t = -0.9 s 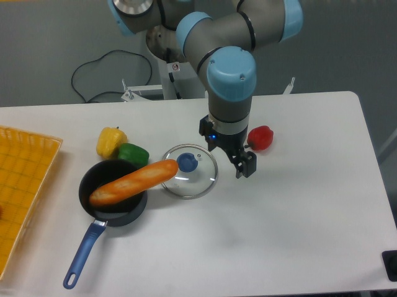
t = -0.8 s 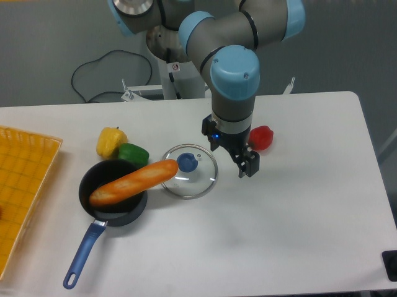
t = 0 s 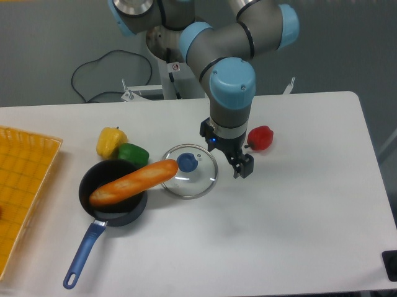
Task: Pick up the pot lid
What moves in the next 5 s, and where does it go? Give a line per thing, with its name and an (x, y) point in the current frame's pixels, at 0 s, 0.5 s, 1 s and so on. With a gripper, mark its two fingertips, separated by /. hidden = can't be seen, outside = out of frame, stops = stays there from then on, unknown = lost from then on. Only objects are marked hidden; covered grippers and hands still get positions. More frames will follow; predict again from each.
gripper: (236, 174)/(212, 150) (231, 173)/(208, 150) (221, 177)/(200, 154) (217, 176)/(197, 154) (205, 175)/(186, 154) (201, 171)/(181, 151) (201, 172)/(180, 153) (200, 172)/(180, 152) (200, 173)/(179, 153) (200, 173)/(179, 154) (197, 174)/(177, 154)

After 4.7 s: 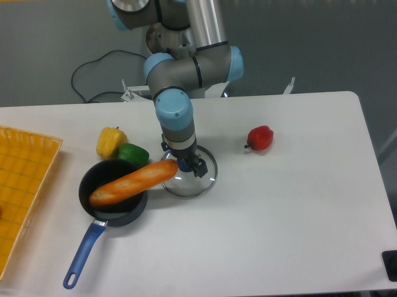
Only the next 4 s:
glass pot lid with blue knob: (189, 171) (189, 171) (189, 171) (189, 171) (189, 171) (189, 171) (189, 170) (196, 169) (205, 168)
gripper: (197, 174)/(177, 155) (197, 174)/(176, 155) (196, 175)/(175, 155) (197, 173)/(176, 153) (196, 173)/(176, 153) (194, 172)/(179, 158) (194, 171)/(182, 159) (199, 171)/(188, 159) (210, 169)/(199, 156)

